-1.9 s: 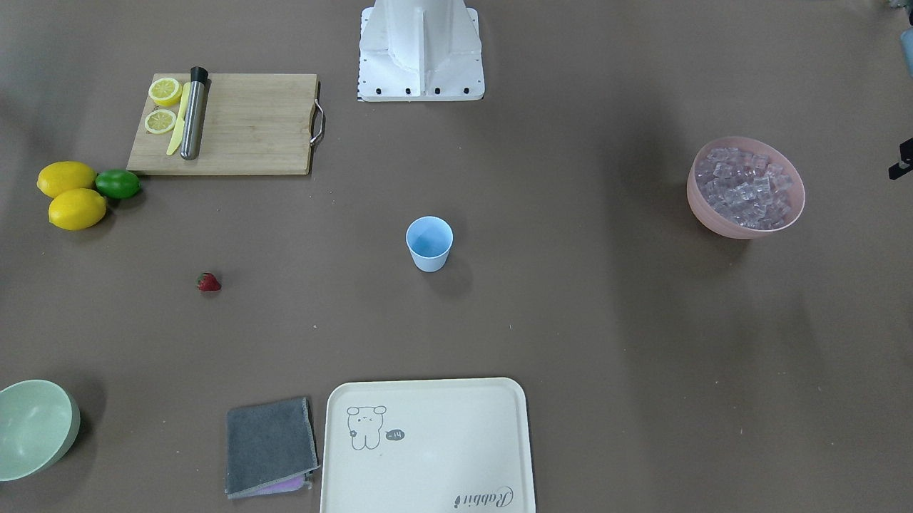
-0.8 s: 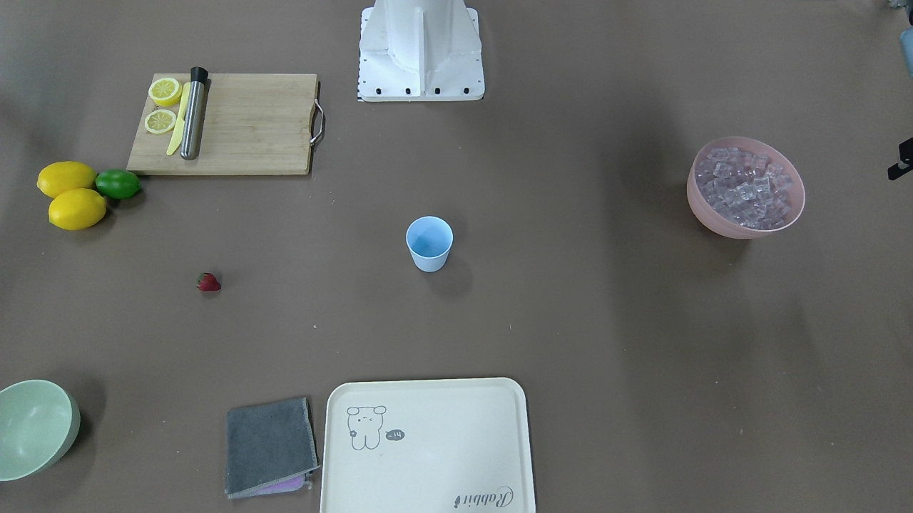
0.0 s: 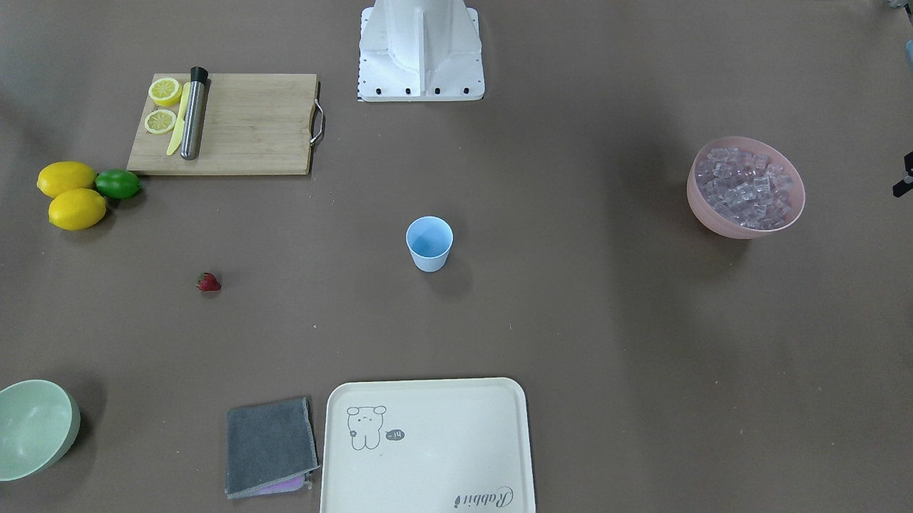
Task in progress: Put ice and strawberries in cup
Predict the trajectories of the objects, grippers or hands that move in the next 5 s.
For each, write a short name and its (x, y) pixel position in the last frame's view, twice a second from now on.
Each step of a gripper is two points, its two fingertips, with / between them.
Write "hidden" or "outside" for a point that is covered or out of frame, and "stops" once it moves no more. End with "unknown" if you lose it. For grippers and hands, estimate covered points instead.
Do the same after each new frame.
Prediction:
robot's left gripper: outside/(898, 194) outside/(880, 213) (872, 211)/(817, 198) (824, 199)/(770, 189) (796, 198)/(744, 186) (778, 200)/(732, 188) (777, 202)/(733, 190) (771, 200)/(733, 189) (765, 201)/(729, 190) (758, 201)/(728, 191) (751, 199)/(731, 192)

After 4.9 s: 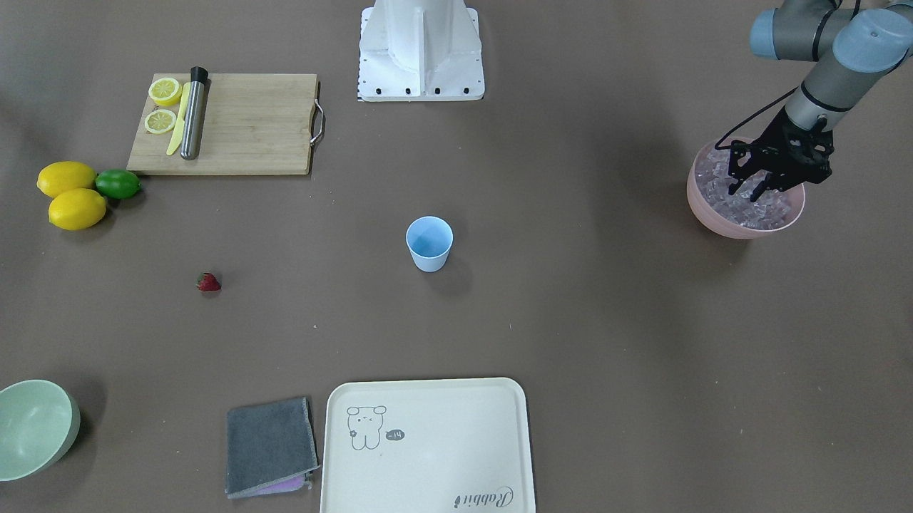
clear ice cube: (743, 194) (748, 203) (731, 216) (674, 232) (583, 232) (493, 232) (447, 236) (439, 243) (431, 250) stops
robot's left gripper: (752, 199)/(730, 192) (750, 203)/(731, 196) (758, 223)/(738, 216) (663, 240)/(643, 232) (538, 245)/(518, 239) (458, 238)/(438, 234) (439, 233)/(418, 229) (444, 232)/(412, 225) (502, 223)/(452, 212) (612, 208)/(559, 198) (743, 209)/(686, 198)

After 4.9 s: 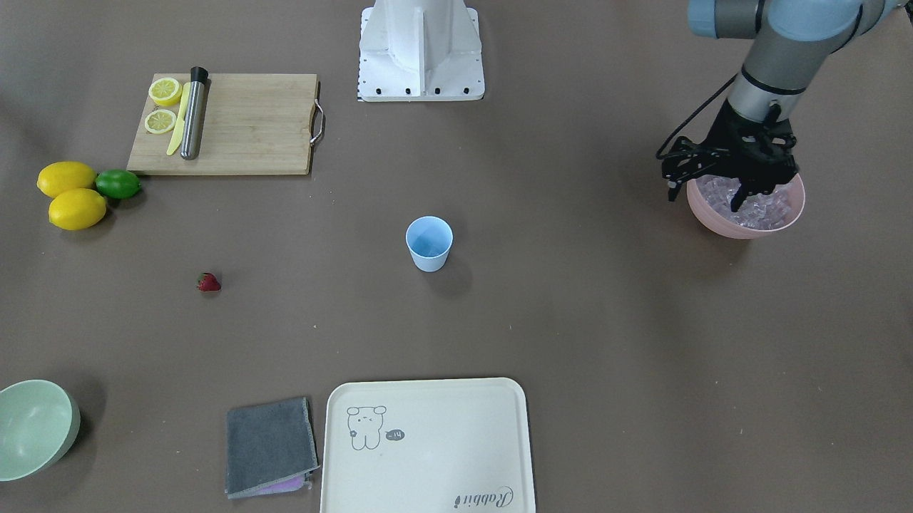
robot's left gripper: (723, 210)/(666, 200) (792, 203)/(735, 192) (792, 211)/(739, 201) (770, 206)/(719, 197) (776, 195)/(726, 186) (779, 191)/(729, 183) (773, 194)/(728, 185) (772, 194)/(728, 186) (770, 195)/(729, 187) (755, 195)/(738, 192) (752, 194)/(735, 190)

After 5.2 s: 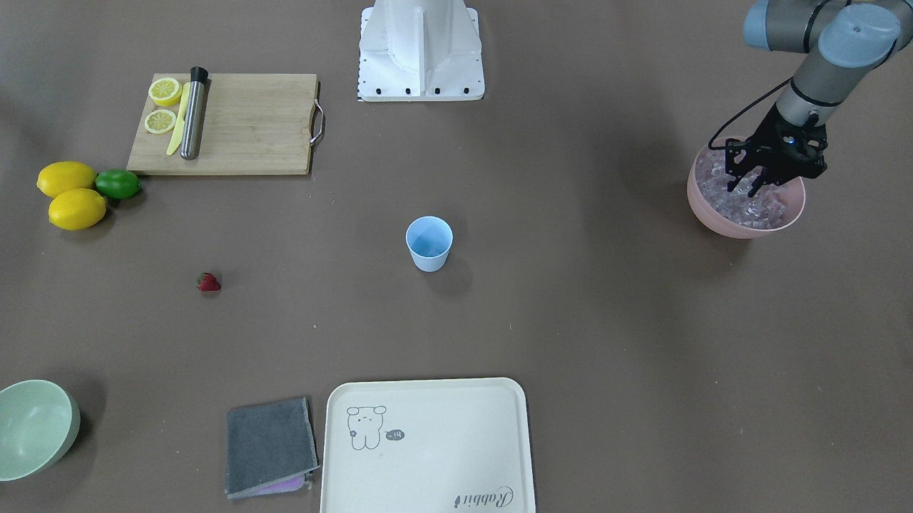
clear ice cube: (742, 188) (716, 202) (690, 216) (596, 221) (487, 225) (439, 233) (428, 244) stops
robot's left gripper: (748, 194)/(731, 190) (742, 205)/(725, 199) (699, 223)/(681, 217) (560, 224)/(543, 218) (471, 232)/(452, 227) (438, 229)/(420, 225) (444, 228)/(412, 221) (487, 227)/(438, 215) (598, 216)/(546, 204) (737, 201)/(681, 187) (811, 191)/(755, 175)

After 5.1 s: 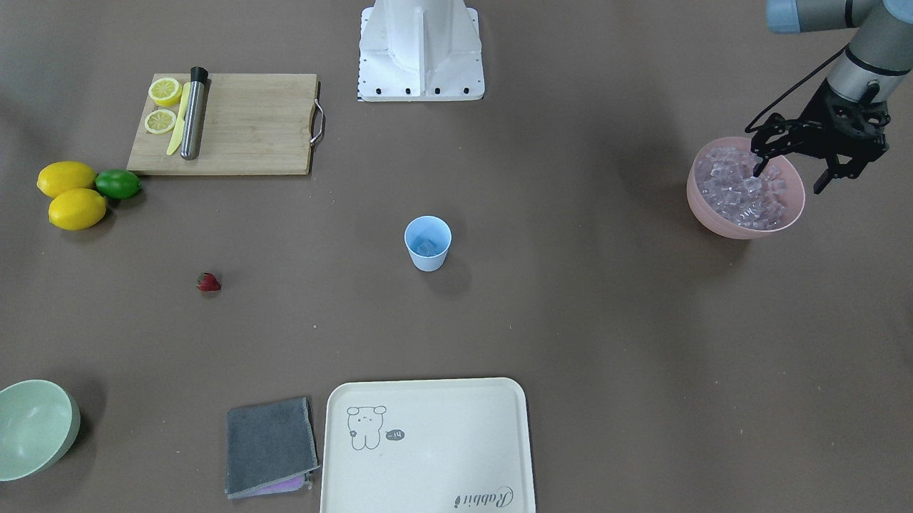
robot's left gripper: (814, 191)/(758, 176) (808, 200)/(756, 183) (785, 197)/(737, 176) (785, 194)/(737, 174) (773, 195)/(728, 174) (764, 194)/(731, 177) (766, 193)/(733, 176) (765, 192)/(737, 178) (759, 190)/(742, 181) (756, 187)/(740, 178) (767, 194)/(750, 184)

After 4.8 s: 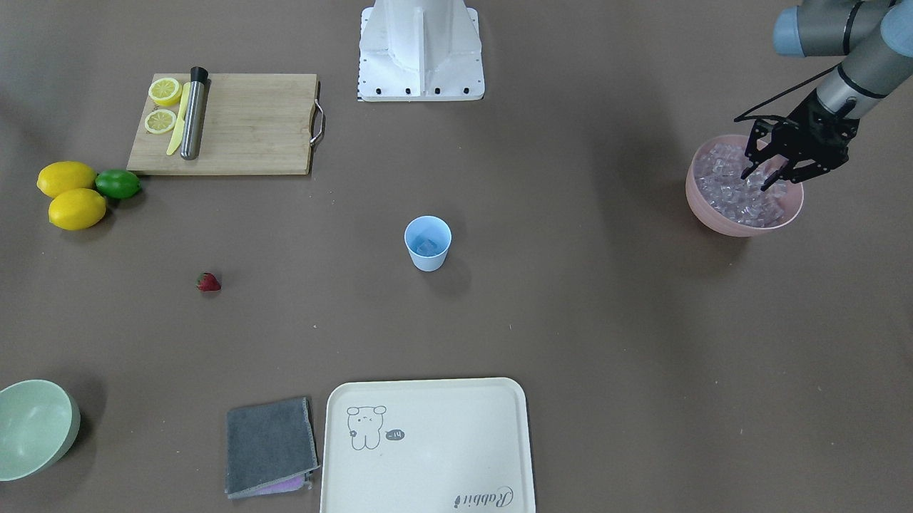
clear ice cube: (756, 180) (747, 194) (721, 209) (525, 219) (494, 223) (462, 227) (438, 232) (432, 243) stops
robot's left gripper: (761, 188)/(745, 178) (762, 208)/(744, 197) (669, 221)/(651, 211) (531, 227)/(513, 220) (459, 231)/(440, 226) (450, 229)/(431, 224) (445, 236)/(426, 231) (452, 238)/(420, 229) (521, 226)/(471, 213) (682, 225)/(625, 211) (883, 218)/(822, 198)

